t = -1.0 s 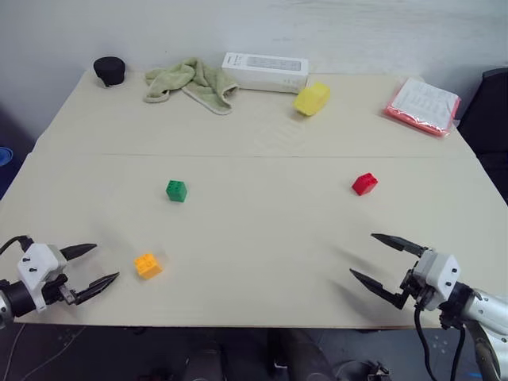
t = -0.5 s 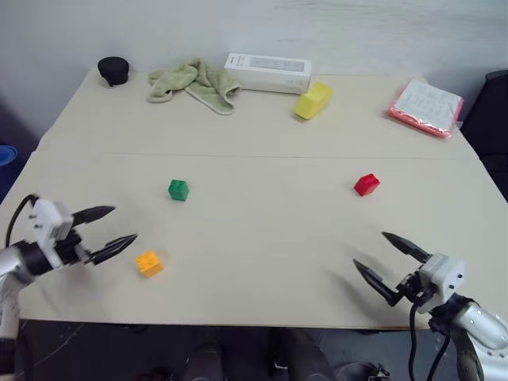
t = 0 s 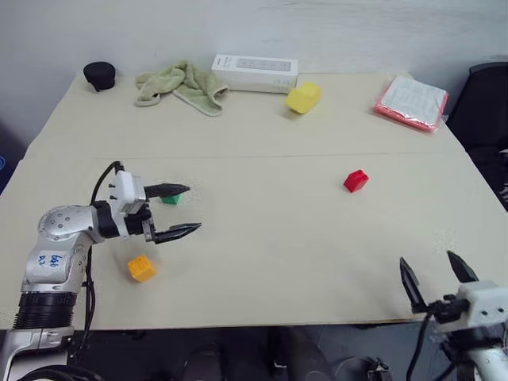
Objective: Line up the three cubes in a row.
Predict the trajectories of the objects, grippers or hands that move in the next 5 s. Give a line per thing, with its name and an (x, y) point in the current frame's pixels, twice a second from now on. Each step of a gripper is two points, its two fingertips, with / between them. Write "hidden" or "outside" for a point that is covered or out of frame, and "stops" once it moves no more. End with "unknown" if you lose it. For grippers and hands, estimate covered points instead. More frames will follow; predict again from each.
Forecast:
red toy brick: (356, 181) (364, 183) (364, 182) (314, 200) (301, 234) (301, 235) (301, 235) (301, 235) (305, 236) stops
green toy brick: (171, 194) (176, 190) (176, 190) (176, 190) (176, 190) (176, 190) (176, 190) (176, 190) (179, 189) (180, 189) (195, 181)
orange toy brick: (142, 268) (148, 265) (148, 265) (148, 265) (148, 265) (148, 265) (148, 265) (148, 265) (151, 263) stops
left gripper: (190, 188)/(202, 225) (203, 200)/(213, 235) (204, 198)/(214, 234) (198, 200)/(209, 236) (189, 206)/(201, 243) (142, 213)/(160, 243) (52, 249)/(80, 264) (110, 239)/(128, 268) (146, 188)/(172, 203) (166, 186)/(187, 187) (190, 177)/(205, 187)
right gripper: (447, 251)/(401, 257) (401, 164)/(368, 178) (373, 176)/(358, 185) (316, 189)/(312, 208) (301, 217)/(301, 239) (309, 201)/(309, 240) (341, 207)/(327, 246) (319, 207)/(312, 253) (314, 207)/(308, 254) (316, 202)/(308, 248) (320, 205)/(309, 249)

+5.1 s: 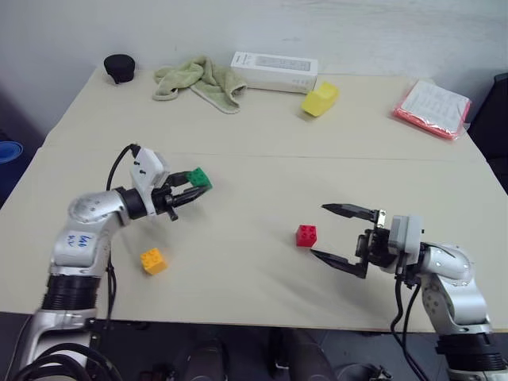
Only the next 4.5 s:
green toy brick: (199, 179) (256, 235) (265, 234) stops
orange toy brick: (152, 262) (160, 260) (166, 257) (162, 257) (165, 257) (168, 256) (177, 249) (197, 231) (212, 228) (209, 229)
left gripper: (194, 174)/(209, 187) (259, 226)/(258, 246) (267, 223)/(265, 244) (252, 202)/(251, 238) (199, 223)/(203, 259) (146, 245)/(156, 279) (161, 240)/(171, 268) (194, 223)/(198, 244) (213, 219)/(214, 238) (189, 213)/(189, 242)
right gripper: (321, 206)/(310, 250) (355, 212)/(342, 254) (355, 217)/(340, 259) (354, 218)/(337, 259) (342, 216)/(330, 260) (330, 214)/(323, 261) (324, 214)/(318, 262) (330, 216)/(321, 262) (332, 221)/(322, 267) (348, 221)/(338, 267)

